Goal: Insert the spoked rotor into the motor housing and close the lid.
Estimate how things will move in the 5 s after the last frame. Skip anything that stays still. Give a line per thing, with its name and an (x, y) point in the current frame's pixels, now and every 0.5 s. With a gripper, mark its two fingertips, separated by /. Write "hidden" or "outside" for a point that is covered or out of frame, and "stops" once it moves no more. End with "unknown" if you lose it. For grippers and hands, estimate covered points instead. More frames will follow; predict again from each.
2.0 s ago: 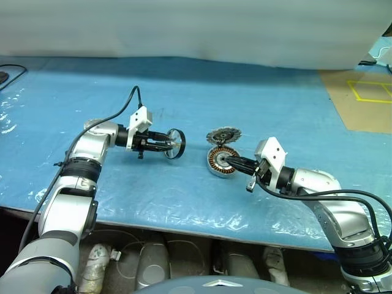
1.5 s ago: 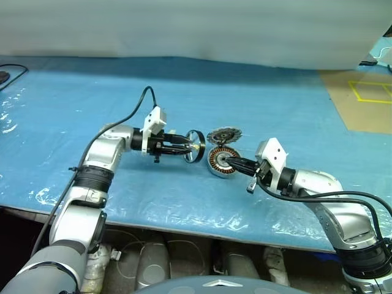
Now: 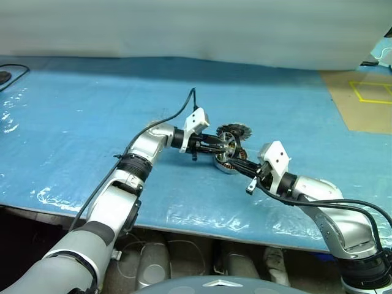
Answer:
spoked rotor: (228, 146) (231, 149) (235, 148) (237, 147) (239, 144) (234, 154) (230, 153) (226, 152) stops
round motor housing: (231, 159) (233, 159) (236, 159) (236, 157) (236, 153) (233, 157) (230, 156) (226, 155) stops
silver housing lid: (234, 132) (237, 132) (241, 131) (241, 131) (243, 126) (241, 132) (238, 132) (234, 130) stops
left gripper: (226, 142)/(227, 151) (229, 144)/(229, 153) (232, 143)/(233, 152) (233, 140)/(235, 153) (232, 129)/(237, 149) (227, 134)/(229, 153) (204, 134)/(211, 148) (202, 140)/(207, 157) (202, 143)/(207, 160) (197, 140)/(204, 157) (195, 140)/(202, 157)
right gripper: (228, 161)/(230, 159) (229, 163)/(232, 161) (230, 164)/(232, 162) (230, 164)/(232, 162) (230, 164)/(232, 162) (228, 160)/(230, 157) (232, 156)/(235, 154) (225, 141)/(228, 139) (219, 145)/(222, 142) (254, 142)/(257, 140) (233, 110)/(235, 107)

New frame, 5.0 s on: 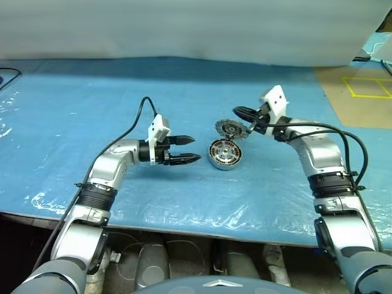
silver housing lid: (232, 129) (230, 136) (228, 137) (228, 135) (228, 137) (223, 148) stops
right gripper: (233, 110)/(235, 107) (216, 150)/(219, 148) (214, 157)/(216, 155) (232, 110)/(234, 108) (221, 128)/(224, 126) (219, 143)/(222, 140) (214, 137)/(224, 128) (211, 140)/(227, 126) (211, 150)/(227, 135) (213, 152)/(226, 139) (214, 151)/(227, 138)

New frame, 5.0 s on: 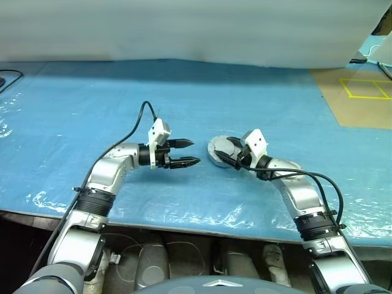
round motor housing: (224, 153) (227, 159) (221, 157) (223, 157) (225, 157) (227, 157) (228, 157) (230, 158) (231, 158) (233, 159) (235, 159)
silver housing lid: (224, 149) (228, 155) (222, 154) (224, 153) (225, 154) (227, 154) (228, 154) (230, 154) (231, 155) (233, 156) (235, 156)
left gripper: (194, 143)/(201, 160) (194, 142)/(201, 159) (193, 142)/(200, 159) (197, 143)/(204, 159) (203, 144)/(210, 154) (209, 151)/(211, 153) (207, 146)/(208, 148) (212, 148)/(213, 150) (217, 151)/(218, 153) (221, 153)/(223, 155) (222, 153)/(224, 155)
right gripper: (214, 151)/(227, 138) (219, 155)/(230, 144) (212, 154)/(224, 143) (214, 156)/(225, 142) (215, 156)/(227, 143) (218, 156)/(229, 143) (219, 156)/(231, 143) (220, 156)/(232, 143) (220, 157)/(234, 144) (220, 160)/(236, 145) (226, 147)/(246, 134)

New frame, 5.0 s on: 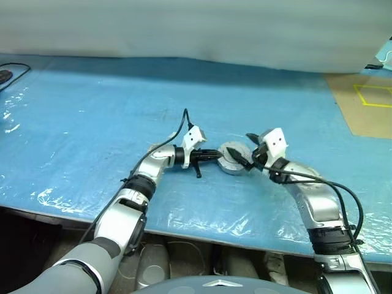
round motor housing: (235, 159) (234, 159) (233, 159) (232, 159) (230, 159) (227, 157) (224, 155) (220, 153) (209, 141) (198, 121) (202, 111)
silver housing lid: (235, 156) (234, 156) (233, 155) (232, 155) (230, 155) (227, 154) (224, 152) (220, 150) (209, 137) (198, 117) (202, 107)
left gripper: (222, 153)/(224, 155) (222, 154)/(224, 157) (221, 155)/(222, 157) (219, 155)/(221, 158) (218, 156)/(220, 158) (214, 152)/(216, 154) (208, 141)/(210, 141) (201, 131)/(203, 129) (186, 126)/(188, 120) (180, 129)/(180, 118) (189, 119)/(187, 105)
right gripper: (226, 147)/(246, 134) (243, 148)/(246, 156) (237, 154)/(240, 163) (234, 154)/(238, 164) (237, 153)/(239, 164) (235, 151)/(237, 162) (232, 149)/(235, 160) (230, 146)/(232, 158) (220, 133)/(222, 145) (210, 113)/(211, 125) (214, 104)/(214, 116)

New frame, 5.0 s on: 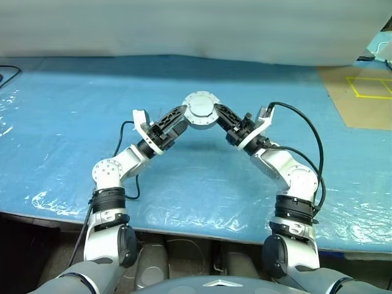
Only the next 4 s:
round motor housing: (202, 111) (193, 119) (193, 120) (191, 122) (189, 120) (186, 116) (143, 111) (145, 121) (142, 123)
silver housing lid: (202, 107) (193, 116) (193, 118) (191, 120) (189, 118) (186, 115) (143, 110) (145, 118) (141, 119)
left gripper: (189, 119)/(187, 105) (189, 127)/(189, 116) (197, 119)/(198, 107) (196, 118)/(198, 108) (195, 117)/(196, 106) (190, 115)/(192, 104) (147, 113)/(146, 100) (151, 121)/(152, 108) (117, 121)/(121, 95)
right gripper: (214, 104)/(214, 116) (205, 111)/(206, 123) (205, 112)/(206, 123) (203, 113)/(204, 124) (202, 112)/(203, 123) (202, 112)/(203, 124) (206, 127)/(208, 134) (203, 135)/(206, 142) (198, 143)/(202, 149)

